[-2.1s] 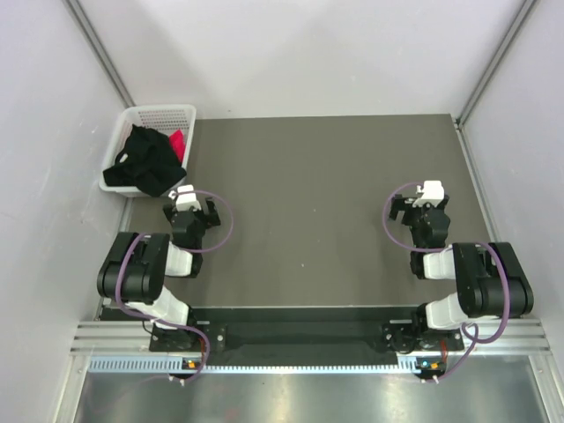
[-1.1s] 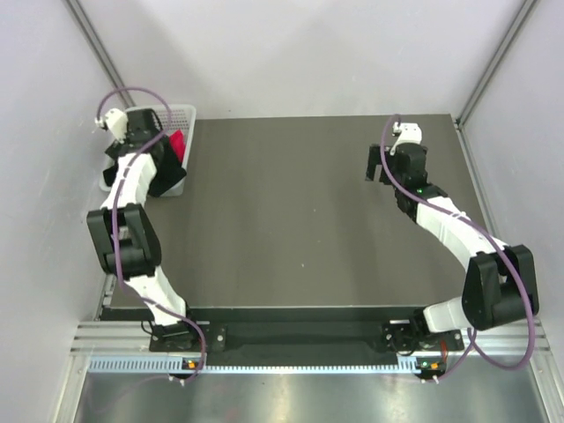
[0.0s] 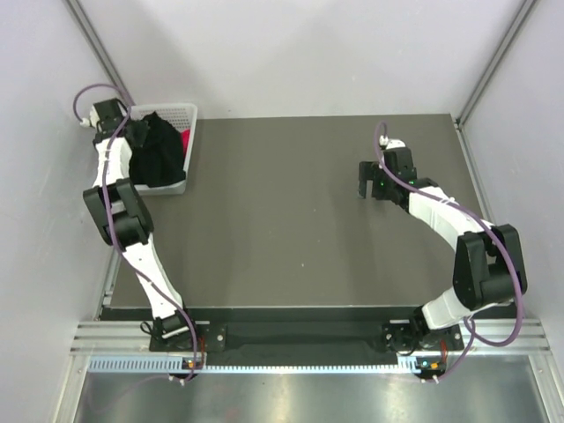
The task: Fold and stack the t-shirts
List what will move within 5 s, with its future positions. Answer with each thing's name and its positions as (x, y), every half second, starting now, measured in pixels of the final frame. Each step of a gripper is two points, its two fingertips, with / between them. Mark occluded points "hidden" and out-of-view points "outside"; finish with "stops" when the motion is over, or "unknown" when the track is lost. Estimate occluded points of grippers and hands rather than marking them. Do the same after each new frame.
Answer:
black t-shirt: (155, 152) (203, 166) (266, 222) (275, 226) (285, 231) (293, 233) (293, 233) (293, 234) (302, 229) (312, 227) (315, 229)
robot's left gripper: (150, 131)/(150, 130) (196, 98)/(197, 96) (220, 218)/(236, 206) (232, 251)/(252, 239) (240, 253)/(257, 241) (255, 231)/(273, 223) (237, 216)/(251, 208) (225, 227)/(240, 219) (217, 225)/(237, 215) (227, 211)/(246, 197) (248, 177)/(267, 166)
robot's right gripper: (359, 190)/(389, 191) (351, 182)/(380, 186) (318, 217)/(344, 213) (282, 249)/(301, 245) (310, 250)/(310, 250) (364, 225)/(379, 227) (297, 247)/(306, 247) (286, 251)/(297, 251) (299, 230)/(300, 230) (371, 205)/(371, 205) (407, 214)/(408, 214)

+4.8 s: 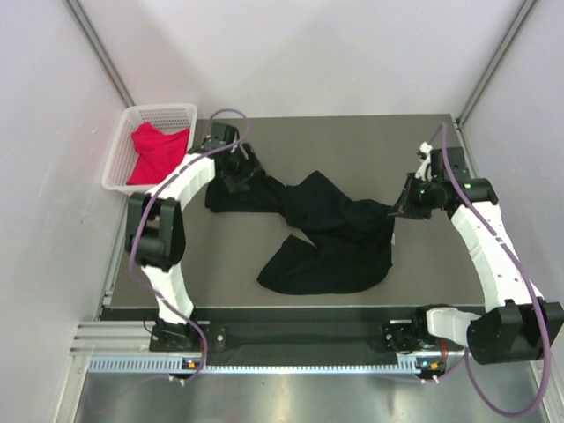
black t-shirt: (315, 231) (316, 226) (324, 223) (328, 222) (328, 222) (328, 222) (301, 189) (309, 201) (309, 223) (308, 246) (308, 254)
robot's left gripper: (249, 188)/(266, 175) (246, 178)/(264, 169) (221, 183)/(241, 175) (207, 215)/(226, 205) (197, 234)/(215, 221) (198, 238)/(216, 225) (203, 222)/(222, 208) (194, 200)/(214, 185) (233, 211)/(256, 205) (310, 268)/(330, 282) (340, 297)/(349, 303)
robot's right gripper: (392, 212)/(392, 213) (417, 198)/(418, 198) (426, 172)/(436, 178) (319, 224)/(330, 220) (274, 290)/(285, 278) (288, 293)/(292, 288) (258, 178)/(259, 177) (405, 83)/(405, 82) (389, 132)/(389, 132) (401, 148)/(402, 148) (400, 157)/(400, 157)

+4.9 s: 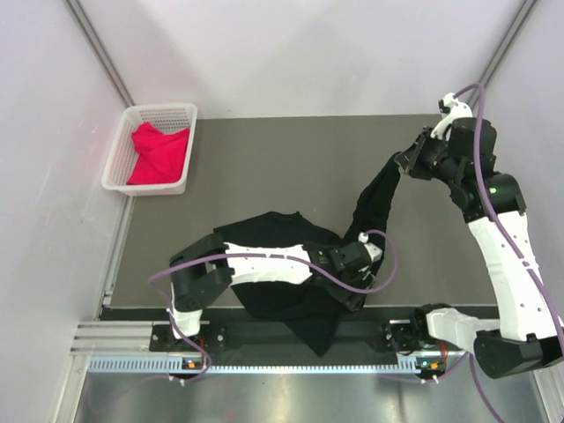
black t-shirt: (307, 263) (312, 232) (317, 202) (335, 186) (313, 192) (305, 200) (305, 203) (305, 203) (307, 203) (309, 207) (310, 211)
robot's left gripper: (341, 292)/(358, 306) (322, 277)/(322, 277) (273, 204)/(273, 204) (263, 163)/(263, 163) (265, 157)/(265, 157) (245, 156)/(270, 153) (234, 246)/(257, 238) (244, 270)/(267, 262) (252, 261)/(252, 261) (229, 231)/(229, 231) (229, 229)/(229, 229)
robot's right gripper: (399, 157)/(400, 157) (404, 153)/(404, 153) (425, 100)/(426, 100) (506, 60)/(507, 60) (417, 91)/(417, 92) (406, 111)/(422, 117) (284, 217)/(302, 212) (283, 237)/(296, 231) (297, 234)/(298, 234) (370, 234)/(375, 234) (340, 238)/(355, 236)

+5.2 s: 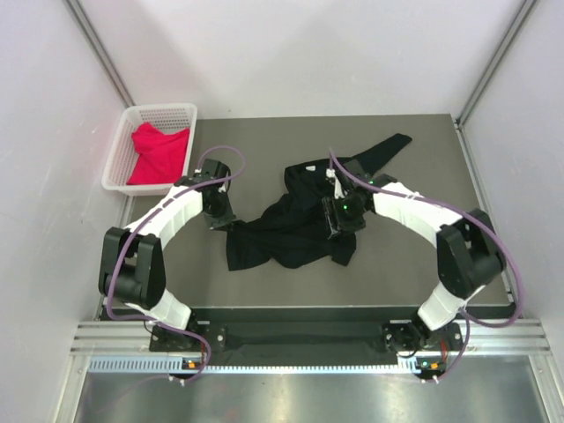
robot's left gripper: (230, 229)/(230, 229) (227, 225)/(227, 225) (209, 215)/(209, 215) (194, 204)/(194, 204) (215, 206)/(215, 206) (211, 199)/(231, 193) (203, 234)/(217, 226) (211, 243)/(222, 234) (213, 238)/(214, 236) stops
robot's right gripper: (330, 236)/(343, 233) (347, 226)/(347, 226) (381, 242)/(382, 242) (392, 213)/(392, 213) (369, 218)/(369, 219) (374, 197)/(381, 199) (370, 205)/(379, 206) (368, 221)/(377, 222) (365, 231)/(374, 232) (369, 238)/(377, 237) (370, 231)/(378, 230)

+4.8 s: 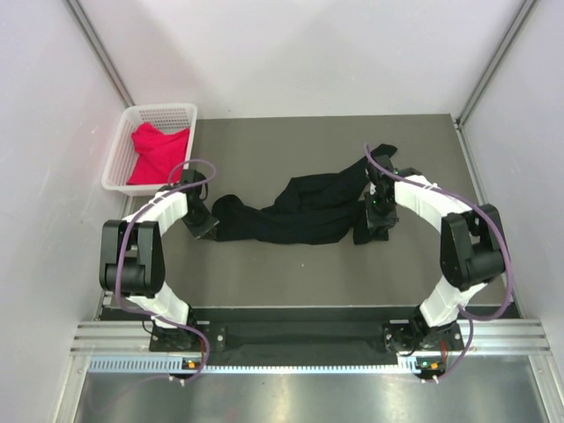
black t-shirt: (308, 207) (308, 207) (312, 206) (322, 189) (335, 146) (344, 115) (344, 102) (341, 128) (345, 137) (348, 101) (332, 105)
robot's left gripper: (213, 237)/(213, 237) (214, 238)/(214, 238) (213, 233)/(213, 233) (211, 214)/(211, 214) (192, 139)/(192, 139) (200, 68)/(200, 68) (178, 45)/(178, 45) (77, 34)/(77, 34) (153, 11)/(153, 11) outside (110, 8)/(110, 8)
robot's right gripper: (372, 231)/(379, 230) (376, 231)/(379, 230) (388, 219)/(389, 219) (412, 165)/(412, 166) (458, 79)/(458, 80) (502, 6)/(502, 6) outside outside outside outside outside

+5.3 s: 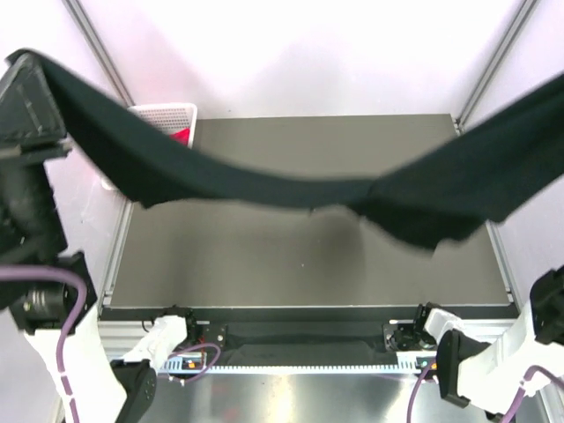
black t-shirt: (317, 172) (330, 233) (338, 223) (340, 227) (332, 218) (329, 217) (328, 223) (328, 230) (328, 233) stops
robot's left gripper: (26, 47)/(26, 47) (111, 33)/(111, 33) (241, 115)/(241, 115) (257, 133)/(257, 133) (239, 124)/(239, 124) (238, 137)/(238, 137) (228, 131)/(228, 131) (217, 151)/(217, 151) (228, 158)/(228, 158) (221, 165)/(221, 165) (221, 170)/(221, 170)
robot's right gripper: outside outside (462, 107)/(462, 107) (429, 112)/(429, 112) (425, 92)/(425, 92) (411, 121)/(411, 122) (418, 139)/(418, 140) (422, 157)/(423, 157) (432, 170)/(432, 170) (436, 190)/(437, 190) (429, 208)/(429, 208)

